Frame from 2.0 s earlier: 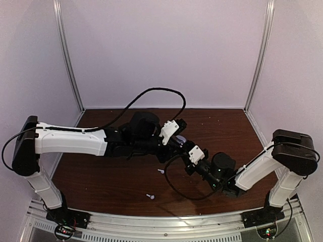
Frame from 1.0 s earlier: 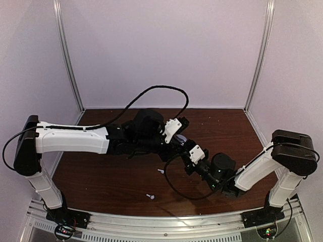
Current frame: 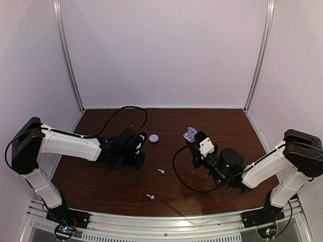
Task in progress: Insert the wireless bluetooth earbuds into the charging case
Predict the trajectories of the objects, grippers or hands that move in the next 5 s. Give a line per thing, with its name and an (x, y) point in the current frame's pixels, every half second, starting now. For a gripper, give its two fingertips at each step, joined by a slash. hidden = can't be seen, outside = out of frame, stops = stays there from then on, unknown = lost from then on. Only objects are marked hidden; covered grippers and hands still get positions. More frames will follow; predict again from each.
robot's left gripper: (139, 158)/(143, 159) (143, 161)/(151, 164) (139, 152)/(143, 153) (138, 161)/(141, 166) (146, 161)/(148, 167) (151, 159)/(152, 164) (146, 149)/(149, 155) (141, 158)/(145, 161) stops

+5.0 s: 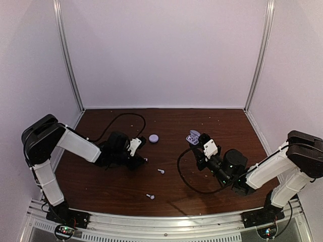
grey-purple oval charging case: (193, 138) (193, 138) (186, 144) (180, 150) (179, 149) (179, 148) (179, 148) (176, 150) (174, 151) (174, 153) (173, 154)
purple clip earbud: (145, 160) (144, 157) (158, 149) (171, 143) (175, 146) (179, 149) (181, 150) (179, 151) (177, 153) (177, 155) (177, 156)
purple clip earbud: (190, 138) (190, 138) (182, 146) (176, 151) hidden hidden hidden hidden (170, 154) hidden hidden
robot's left gripper: (142, 160)/(144, 161) (141, 157)/(143, 159) (149, 151)/(150, 153) (170, 143)/(171, 145) (175, 148)/(176, 150) (178, 150)/(178, 151) (177, 150)/(178, 152) (173, 144)/(175, 147) (176, 149)/(176, 151) (178, 154)/(178, 155) (177, 157)/(177, 157)
robot's right gripper: (191, 145)/(196, 141) (191, 145)/(196, 141) (184, 151)/(189, 146) (177, 158)/(181, 152) (177, 157)/(181, 152) (176, 157)/(180, 152) (176, 157)/(180, 152) (174, 158)/(178, 153) (172, 160)/(175, 154) (172, 160)/(175, 155) (172, 162)/(175, 157)

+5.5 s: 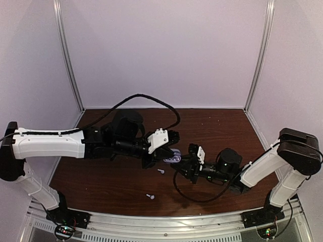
grey-purple oval charging case: (173, 156) (172, 157) (171, 156) (170, 153) (171, 155) (172, 163) (182, 143) (184, 140) (187, 137) (191, 138) (192, 139)
robot's left gripper: (173, 154)/(173, 156) (175, 158)/(175, 159) (174, 153)/(175, 162) (151, 123)/(161, 146) (154, 128)/(164, 149) (165, 138)/(169, 163) (148, 124)/(162, 140) (129, 117)/(147, 124) (132, 123)/(149, 130) (136, 125)/(153, 132) (147, 131)/(158, 140)
robot's right gripper: (171, 164)/(174, 159) (171, 166)/(173, 160) (171, 166)/(173, 160) (168, 160)/(169, 154) (172, 165)/(172, 159) (172, 170)/(172, 164) (181, 149)/(183, 146) (185, 132)/(188, 132) (185, 139)/(189, 139) (190, 138)/(198, 138) (197, 128)/(207, 126)

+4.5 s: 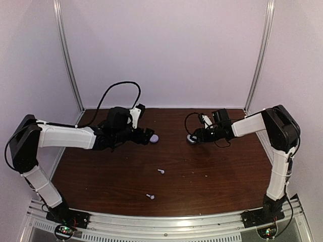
round lilac charging case: (153, 138) (153, 138) (153, 138) (154, 138) (155, 141) (159, 146) (172, 158) (174, 171) (174, 173) stops
robot's left gripper: (137, 125)/(153, 132) (148, 132)/(158, 141) (147, 134)/(154, 143) (151, 137)/(155, 144) (154, 139)/(156, 145) (158, 146)/(159, 151) (176, 156)/(170, 163) (178, 169)/(167, 175) (179, 173)/(167, 178) (181, 173)/(168, 178) (184, 170)/(161, 179)
robot's right gripper: (191, 137)/(199, 137) (197, 128)/(208, 126) (201, 132)/(211, 127) (207, 129)/(218, 121) (210, 125)/(222, 116) (208, 134)/(216, 120) (199, 156)/(201, 133) (186, 180)/(186, 157) (179, 185)/(178, 166) (176, 182)/(175, 169) (176, 180)/(176, 172)

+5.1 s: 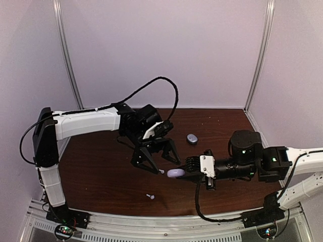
round lilac charging case: (176, 173) (181, 162) (180, 163) (176, 171) (174, 172) (174, 162) (174, 144) (176, 142) (178, 143) (180, 147) (181, 151)
robot's left gripper: (179, 163)/(158, 172) (155, 127)/(153, 150) (159, 140)/(158, 171) (174, 161)/(169, 184) (177, 164)/(173, 180) (177, 155)/(176, 171) (172, 135)/(177, 151) (174, 133)/(180, 148) (170, 133)/(177, 153) (169, 126)/(174, 143) (178, 140)/(180, 153)
robot's right gripper: (177, 178)/(177, 170) (187, 159)/(188, 153) (181, 168)/(181, 164) (176, 175)/(176, 172) (175, 175)/(175, 172) (176, 171)/(174, 165) (176, 151)/(174, 147) (176, 147)/(175, 145) (177, 148)/(177, 146) (180, 154)/(180, 150) (180, 157)/(181, 153)

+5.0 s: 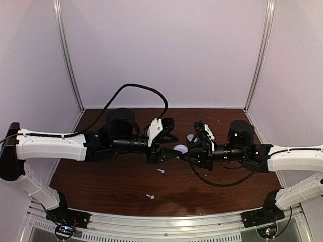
round lilac charging case: (181, 151) (182, 151) (182, 154) (188, 156) (193, 153) (197, 149) stops
lilac stem earbud: (151, 197) (151, 197) (151, 197) (151, 197) (151, 197) hidden hidden hidden hidden (145, 178) (145, 177)
robot's left gripper: (178, 140)/(181, 153) (173, 132)/(176, 143) (164, 130)/(168, 142) (153, 157)/(157, 166) (152, 180)/(152, 188) (156, 193)/(155, 200) (155, 188)/(155, 192) (149, 174)/(151, 179) (149, 172)/(151, 177) (147, 176)/(148, 179) (149, 164)/(150, 166)
robot's right gripper: (180, 157)/(181, 153) (180, 160)/(180, 156) (183, 161)/(183, 157) (188, 164)/(188, 159) (192, 161)/(193, 157) (196, 157)/(197, 152) stops

